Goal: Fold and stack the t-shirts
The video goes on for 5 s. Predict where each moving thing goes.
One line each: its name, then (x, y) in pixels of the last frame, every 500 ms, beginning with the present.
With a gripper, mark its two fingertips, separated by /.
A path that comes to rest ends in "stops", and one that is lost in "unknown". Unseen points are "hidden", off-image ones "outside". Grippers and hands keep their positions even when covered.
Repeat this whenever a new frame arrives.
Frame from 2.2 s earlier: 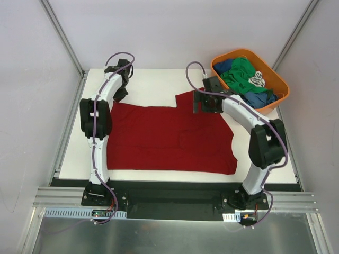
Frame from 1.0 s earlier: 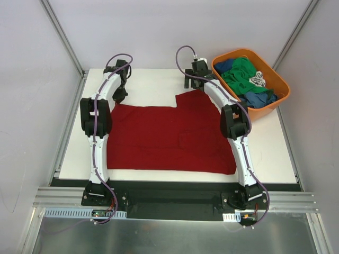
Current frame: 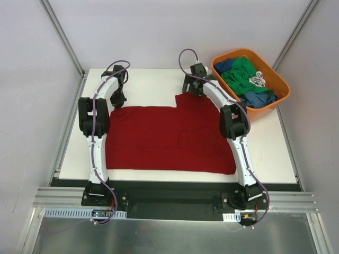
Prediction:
red t-shirt: (172, 137) (171, 137) (171, 137) (170, 138) (169, 142) (168, 146) (167, 148) stops
robot's left gripper: (117, 109)/(118, 109) (117, 106)/(117, 106) (117, 108)/(118, 108) (115, 114)/(115, 114) (114, 124)/(114, 124) (112, 131)/(112, 131) (109, 128)/(109, 128) (96, 145)/(113, 139) (113, 135)/(131, 127) (114, 142)/(131, 135) (114, 142)/(131, 135)
robot's right gripper: (185, 93)/(199, 96) (192, 96)/(195, 96) (193, 96)/(193, 96) (193, 98)/(193, 98) (200, 110)/(200, 110) (206, 124)/(206, 124) (208, 132)/(209, 132) (203, 156)/(218, 151) (195, 146)/(211, 143) (189, 152)/(204, 149) (182, 173)/(193, 164)

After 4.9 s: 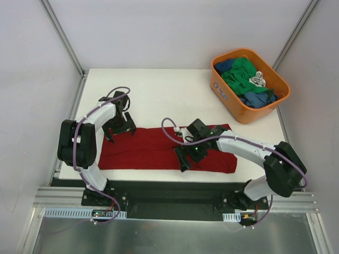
red t-shirt: (167, 149) (169, 151) (169, 151) (169, 151) (169, 151) (164, 145) (159, 137) (160, 135) (160, 136) (160, 136) (166, 124)
robot's left gripper: (114, 142)/(131, 135) (114, 141)/(131, 135) (114, 141)/(131, 134) (114, 136)/(131, 129) (128, 139)/(145, 133) (120, 148)/(136, 140) (124, 155)/(140, 147) (135, 161)/(153, 155) (143, 157)/(161, 154) (152, 161)/(169, 157) (174, 139)/(190, 135)
robot's right gripper: (182, 170)/(193, 162) (188, 166)/(201, 156) (183, 159)/(197, 152) (172, 169)/(183, 161) (189, 154)/(204, 155) (194, 140)/(209, 144) (181, 105)/(195, 109) (176, 96)/(189, 97) (163, 127)/(177, 125) (169, 125)/(183, 126) (176, 100)/(188, 100)

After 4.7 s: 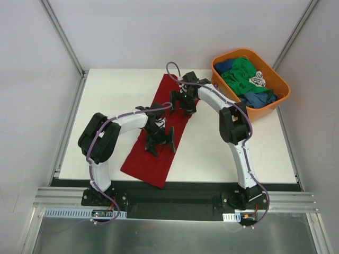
red t-shirt: (162, 132) (168, 120) (168, 120) (168, 120) (169, 120) (169, 120) (170, 125) (172, 120) (173, 113) stops
robot's left gripper: (159, 156)/(175, 151) (173, 136)/(189, 133) (134, 154)/(151, 149) (137, 161)/(147, 159) (138, 164)/(143, 163) (141, 164)/(141, 164) (140, 171)/(140, 171) (148, 143)/(148, 142) (156, 111)/(157, 110) (156, 108)/(157, 108) (146, 110)/(160, 102)
robot's right gripper: (170, 114)/(184, 116) (177, 97)/(190, 97) (182, 115)/(196, 110) (176, 168)/(187, 156) (174, 176)/(184, 163) (175, 177)/(181, 167) (177, 178)/(178, 178) (180, 162)/(181, 162) (186, 131)/(187, 131) (188, 122)/(188, 122) (183, 115)/(198, 111)

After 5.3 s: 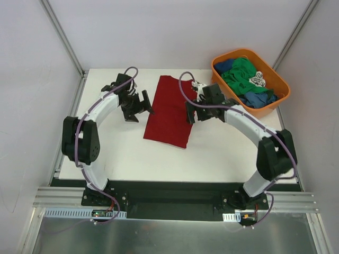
red t-shirt: (173, 112) (173, 112) (173, 112) (173, 112) (174, 115) (173, 130) (175, 131) (177, 127) (179, 124) (180, 121) (182, 121)
robot's left gripper: (139, 120)/(154, 113) (135, 142)/(150, 134) (142, 140)/(150, 135) (149, 136)/(149, 136) (148, 138)/(148, 137) (140, 138)/(141, 138) (139, 123)/(140, 123) (153, 107)/(154, 106) (171, 104)/(171, 103) (179, 97)/(179, 97) (177, 98)/(190, 96)
robot's right gripper: (187, 120)/(202, 115) (183, 130)/(196, 121) (171, 153)/(179, 141) (174, 154)/(181, 143) (178, 149)/(179, 148) (170, 159)/(170, 159) (175, 146)/(175, 146) (189, 130)/(189, 130) (198, 126)/(198, 126) (203, 123)/(203, 123) (200, 122)/(213, 125)

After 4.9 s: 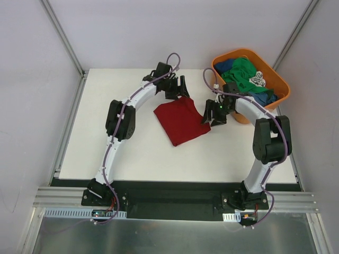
red t-shirt: (182, 121) (182, 121) (183, 121) (180, 124) (172, 132) (171, 133) (171, 134) (172, 132) (172, 132) (164, 127) (135, 105)
robot's left gripper: (179, 98)/(189, 96) (168, 92)/(183, 90) (167, 112)/(180, 107) (161, 130)/(175, 124) (159, 130)/(174, 126) (158, 121)/(172, 115) (153, 122)/(166, 115) (145, 118)/(160, 113) (148, 132)/(161, 129) (145, 124)/(145, 124) (116, 98)/(117, 98)
robot's right gripper: (202, 123)/(211, 125) (184, 121)/(198, 121) (178, 110)/(191, 112) (178, 108)/(191, 107) (176, 123)/(184, 119) (173, 146)/(182, 145) (174, 145)/(184, 145) (186, 125)/(199, 120) (203, 121)/(219, 117) (210, 121)/(227, 117) (215, 121)/(234, 117)

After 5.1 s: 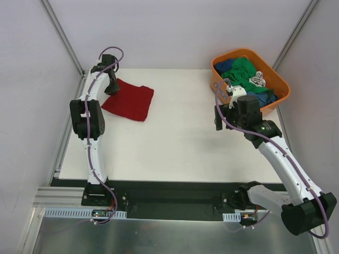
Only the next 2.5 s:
red t-shirt: (128, 101) (108, 88) stops
robot's left gripper: (112, 94)/(112, 94) (92, 84)/(93, 84) (85, 77)/(94, 75) (90, 76)/(106, 68) (120, 107)/(139, 102) (115, 134)/(133, 129)
robot's right gripper: (216, 121)/(235, 117) (218, 122)/(238, 118) (218, 123)/(237, 121) (220, 123)/(239, 122) (224, 128)/(241, 131) (225, 133)/(242, 136)

